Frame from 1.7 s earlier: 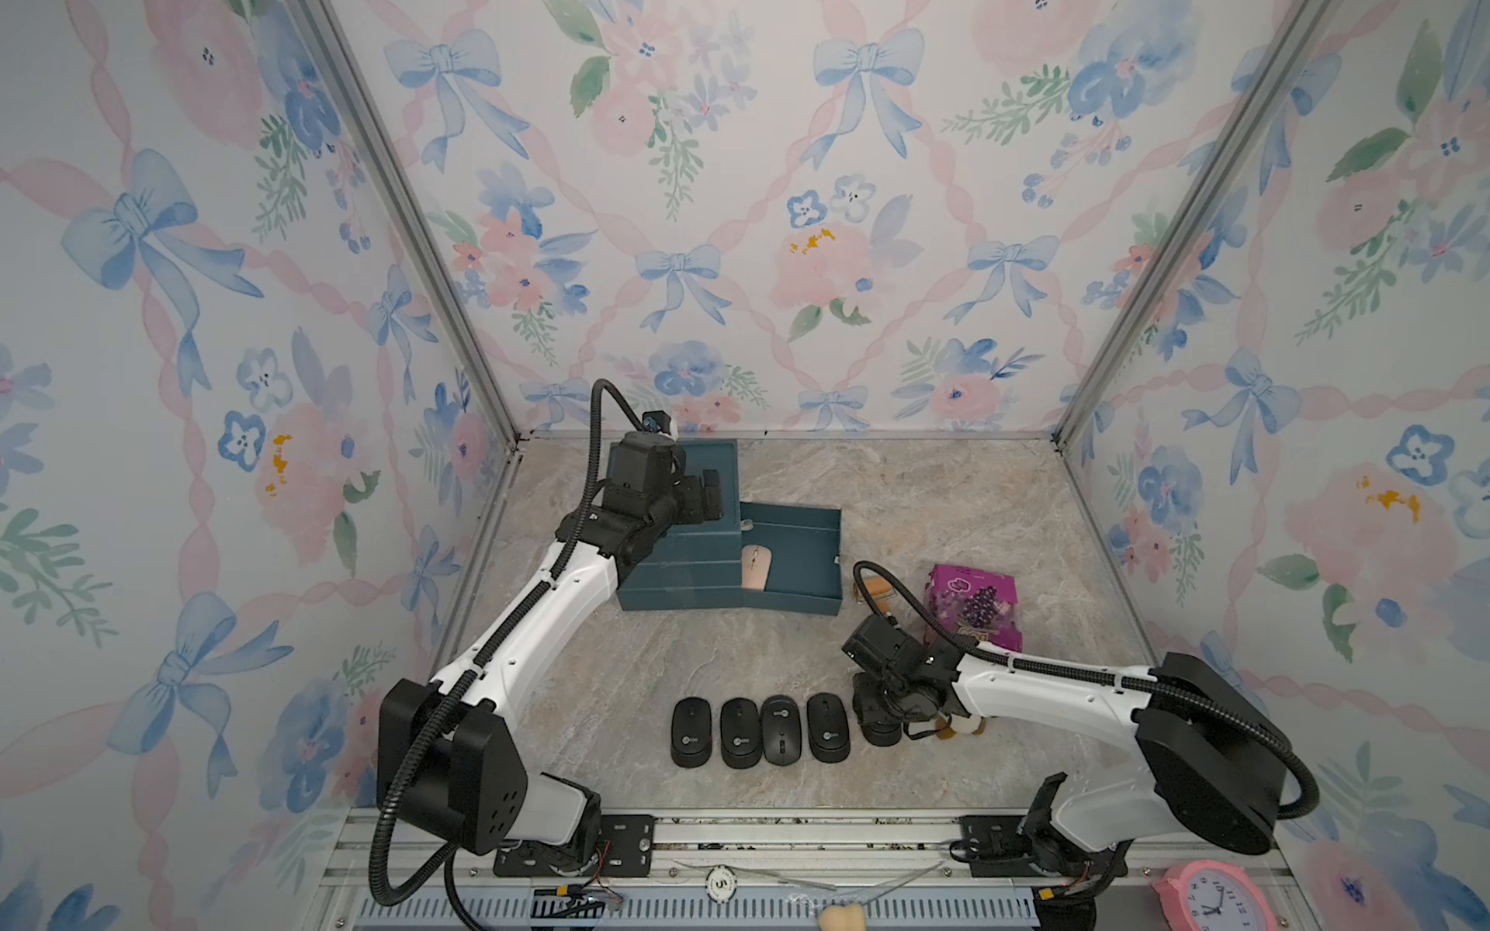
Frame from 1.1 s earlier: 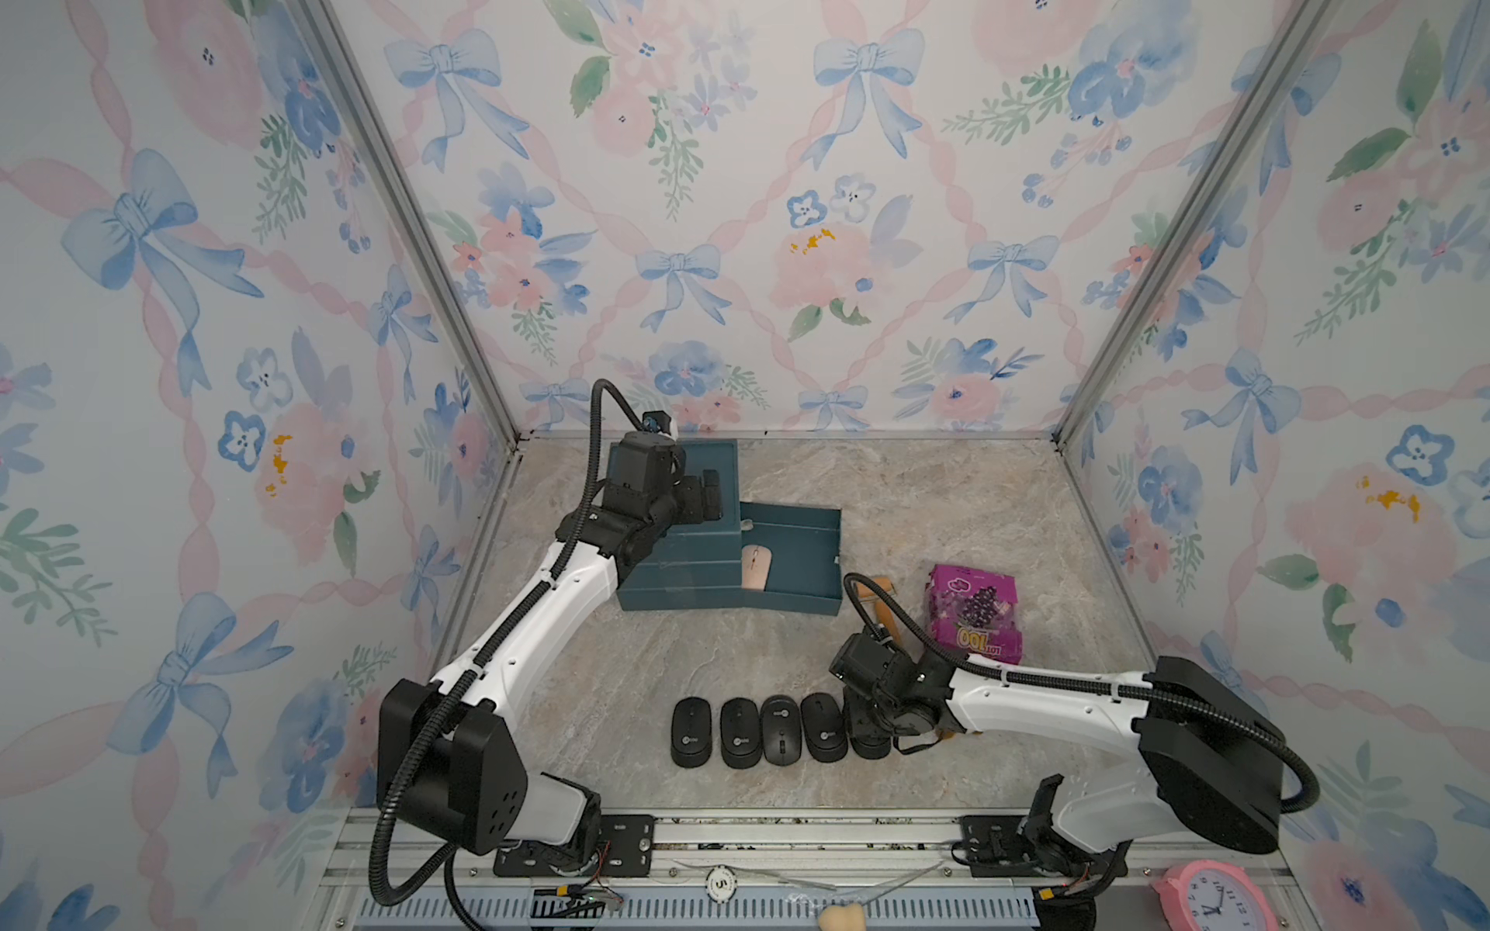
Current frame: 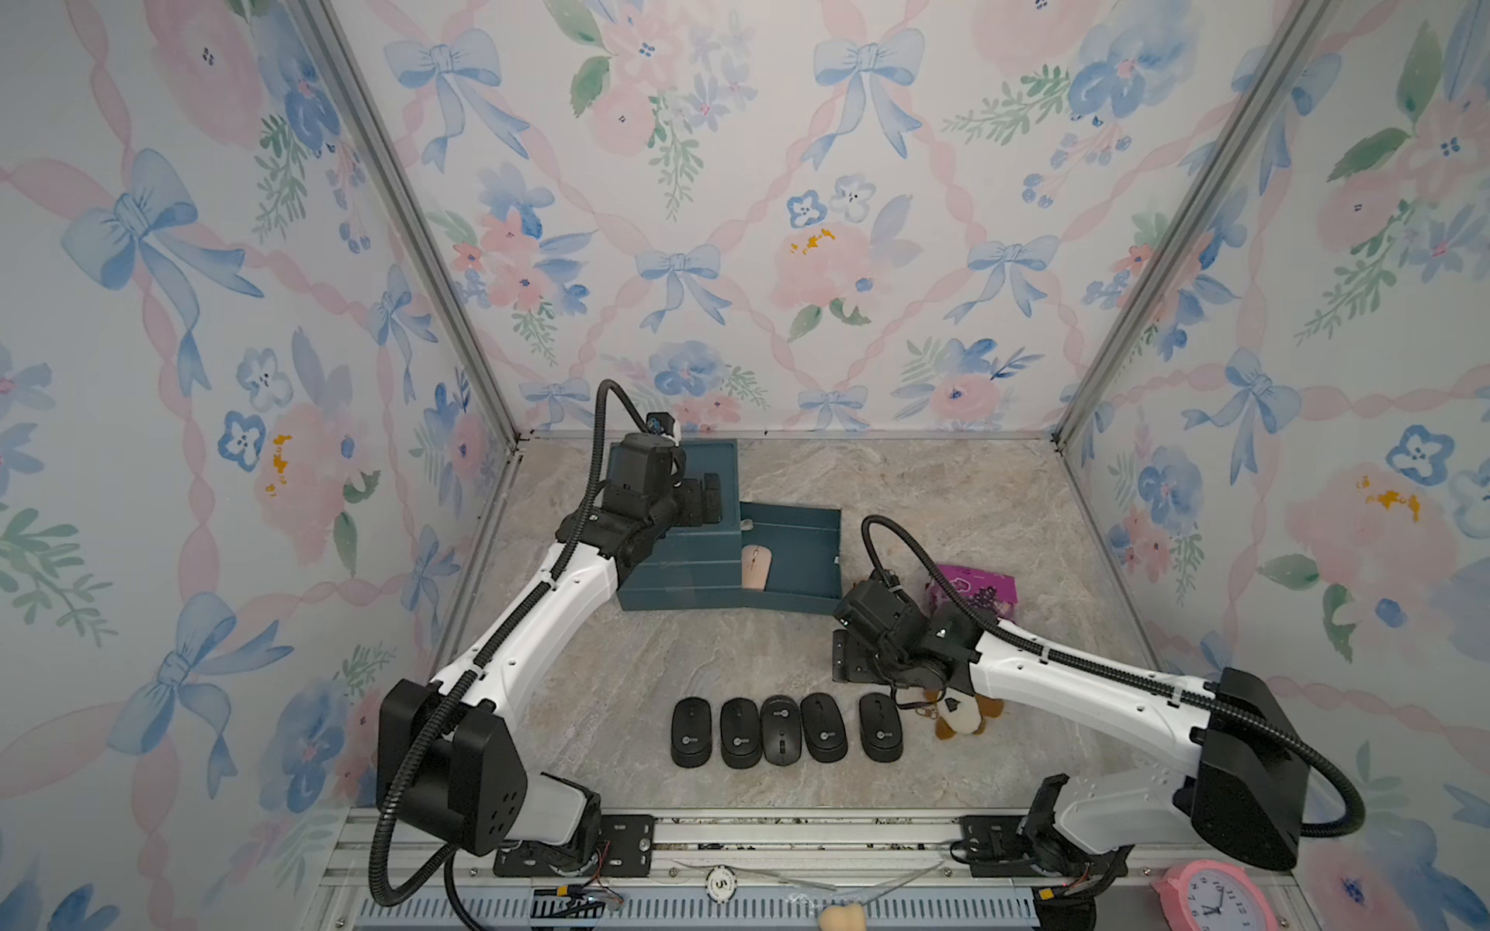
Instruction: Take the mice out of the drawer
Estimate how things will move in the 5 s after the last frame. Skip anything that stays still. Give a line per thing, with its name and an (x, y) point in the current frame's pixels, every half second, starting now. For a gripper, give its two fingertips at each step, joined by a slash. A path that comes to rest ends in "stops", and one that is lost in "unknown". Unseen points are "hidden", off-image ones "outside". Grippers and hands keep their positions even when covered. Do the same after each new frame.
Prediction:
right gripper: (838, 677)/(838, 633) (776, 573)/(782, 534) (748, 550)/(760, 516) (745, 555)/(771, 547) (744, 558)/(776, 564) (747, 560)/(779, 568) (754, 556)/(786, 571) stops

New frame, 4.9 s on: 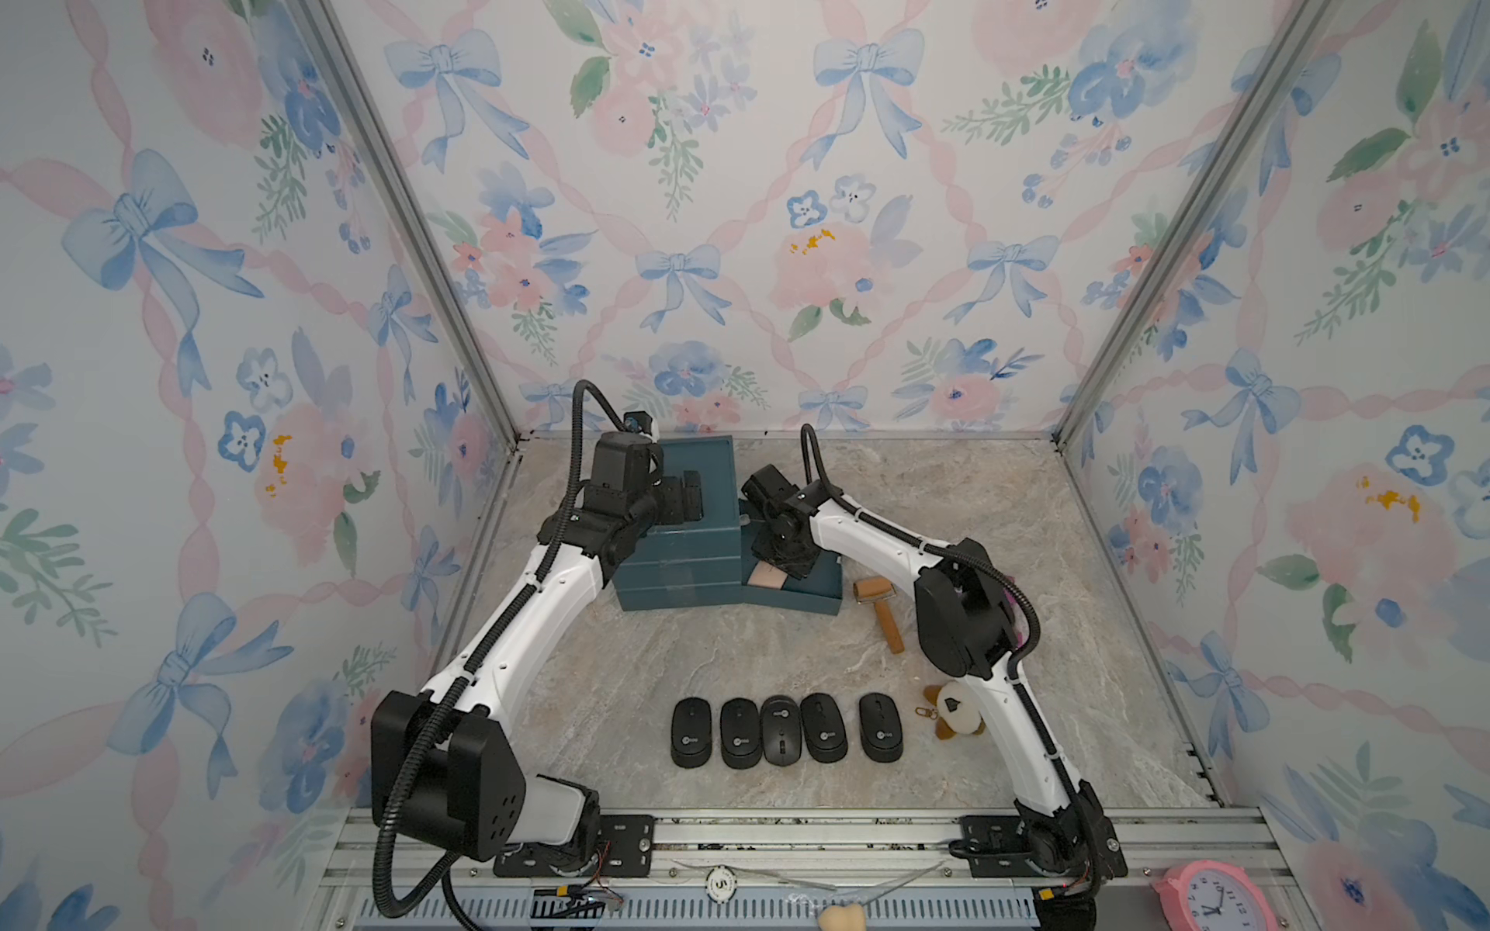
pink computer mouse: (771, 568) (773, 568) (773, 570) (776, 569) (779, 562) (790, 545) (778, 596) (704, 664) (650, 716) (643, 729) (645, 731)
right gripper: (752, 549)/(789, 573) (775, 536)/(807, 551) (754, 546)/(793, 564) (754, 560)/(794, 573) (759, 559)/(798, 568) (771, 539)/(808, 547) (757, 587)/(796, 596) (681, 656)/(723, 664) (627, 717)/(669, 722) (617, 731)/(662, 735) (628, 716)/(673, 717)

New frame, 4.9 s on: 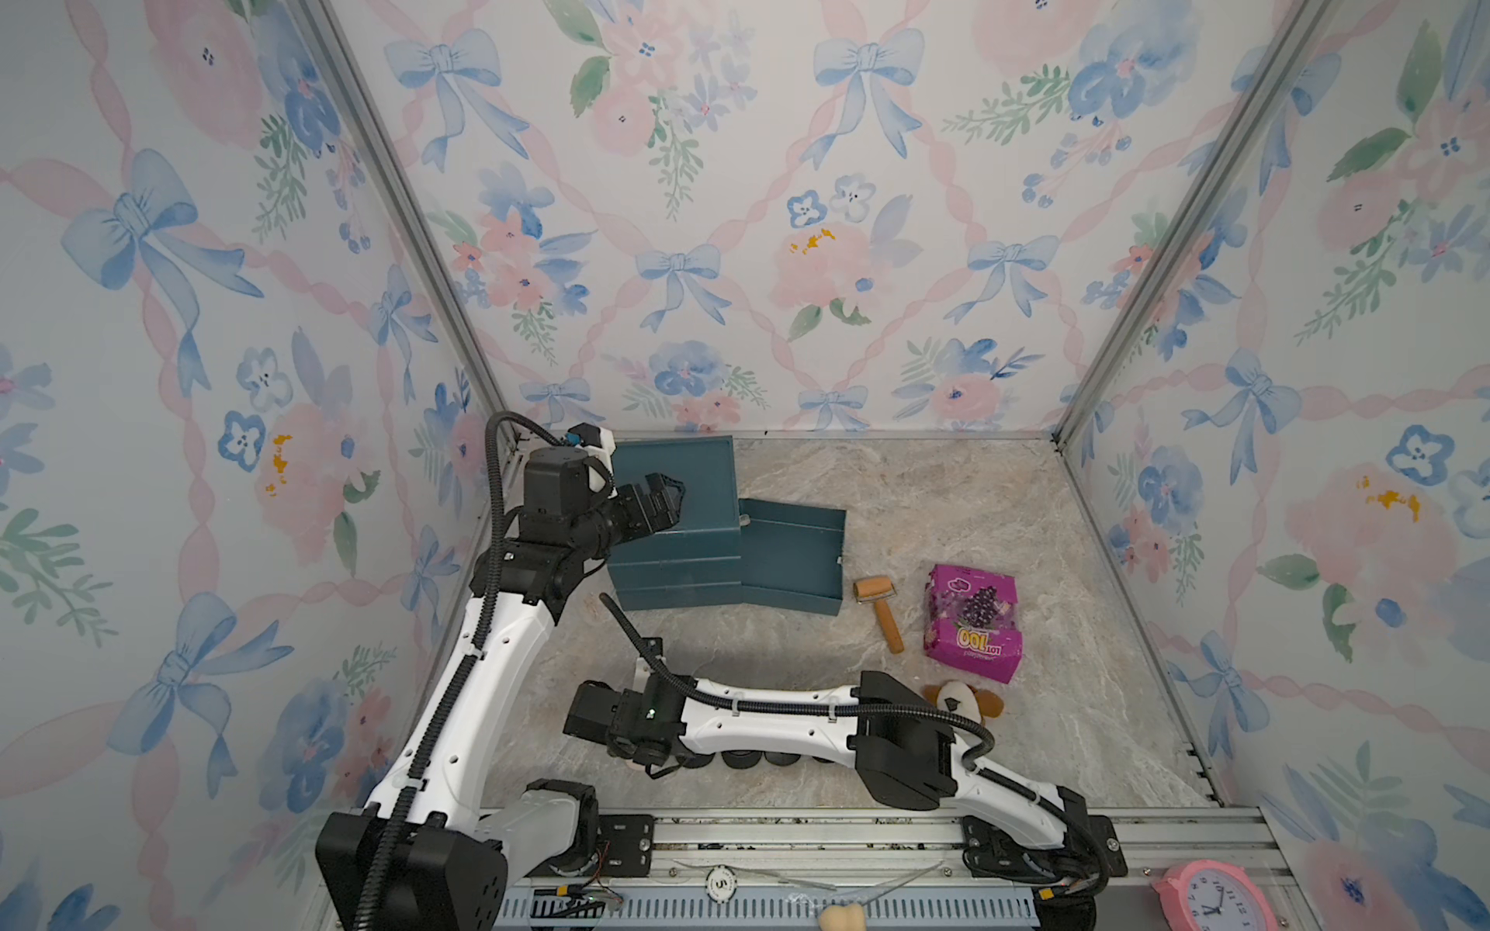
teal drawer: (789, 556) (789, 556) (789, 556) (789, 556) (789, 556) (789, 556) (724, 550) (693, 549) (688, 548) stops
left gripper: (675, 517)/(680, 482) (658, 523)/(658, 480) (636, 557)/(631, 514) (625, 561)/(605, 516) (628, 566)/(616, 516) (633, 544)/(632, 497) (642, 538)/(657, 496) (645, 544)/(663, 500) (624, 545)/(613, 497) (627, 584)/(611, 539) (640, 612)/(631, 570)
right gripper: (617, 733)/(666, 738) (674, 646)/(702, 633) (832, 581)/(850, 558) (987, 592)/(1002, 567) (932, 587)/(941, 553) (855, 571)/(857, 536) (780, 559)/(783, 529) (754, 567)/(756, 537) (895, 592)/(899, 557) (965, 603)/(970, 566) (966, 598)/(971, 561)

